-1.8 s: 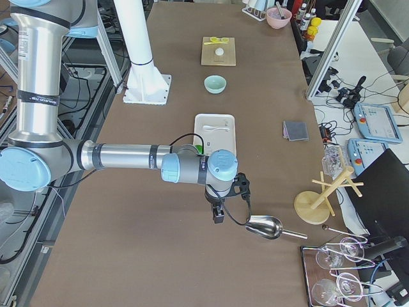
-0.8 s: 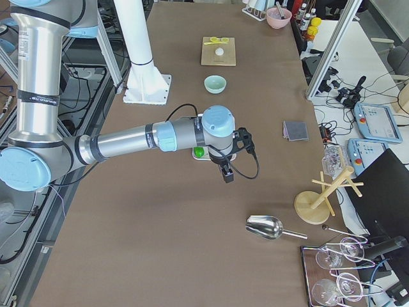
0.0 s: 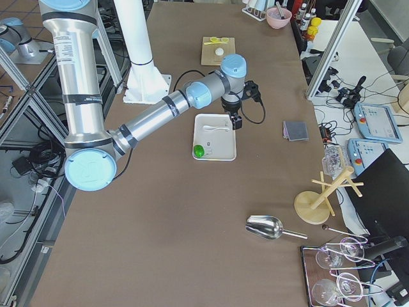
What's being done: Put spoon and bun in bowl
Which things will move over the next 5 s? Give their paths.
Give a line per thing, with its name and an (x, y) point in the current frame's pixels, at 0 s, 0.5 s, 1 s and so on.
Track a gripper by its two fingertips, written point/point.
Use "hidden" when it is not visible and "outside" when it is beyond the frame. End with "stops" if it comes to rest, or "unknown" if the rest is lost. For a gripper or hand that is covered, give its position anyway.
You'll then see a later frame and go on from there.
white spoon: (215, 129) (215, 129) (215, 129) (215, 129) (218, 125) (220, 120) (219, 99) (218, 82) (218, 88) stops
robot's left gripper: outside (233, 6)/(228, 10) (234, 7)/(228, 11) (234, 8)/(228, 11) (233, 9)/(227, 12) (233, 9)/(227, 13) (232, 11)/(226, 15) (232, 12)/(226, 15) (232, 13)/(226, 16) (232, 21)/(227, 25) (225, 38)/(222, 44)
robot's right gripper: (226, 112)/(234, 128) (220, 103)/(225, 115) (218, 111)/(218, 122) (220, 120)/(219, 131) (220, 126)/(220, 130) (222, 120)/(222, 121) (224, 93)/(224, 94) (221, 80)/(221, 81) (224, 79)/(221, 83) (232, 74)/(227, 84) (236, 81)/(239, 92)

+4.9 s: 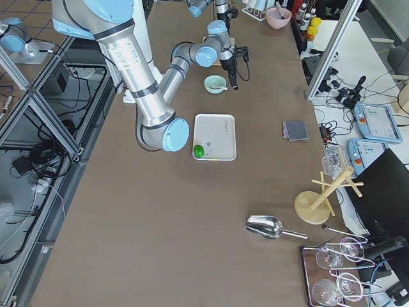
robot's left gripper: (227, 36)/(223, 41) (220, 45)/(217, 51) (220, 49)/(219, 51) (224, 53)/(224, 53) (223, 64)/(223, 64) (218, 73)/(218, 74) (219, 69)/(216, 75) (233, 45)/(229, 52) (243, 14)/(238, 20) outside/(231, 4) outside
robot's right gripper: (236, 79)/(237, 90) (237, 93)/(243, 104) (236, 94)/(243, 106) (237, 96)/(244, 108) (238, 103)/(244, 116) (238, 104)/(243, 117) (240, 108)/(244, 121) (253, 125)/(258, 140) (251, 171)/(259, 190) (229, 195)/(233, 217) (222, 197)/(224, 220)

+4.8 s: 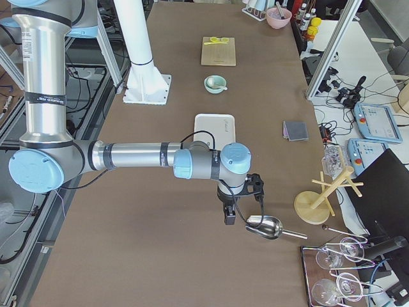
robot's right gripper: (224, 198)/(227, 220) (220, 197)/(222, 220) (220, 197)/(222, 219) (220, 196)/(222, 219) (219, 195)/(221, 217) stops

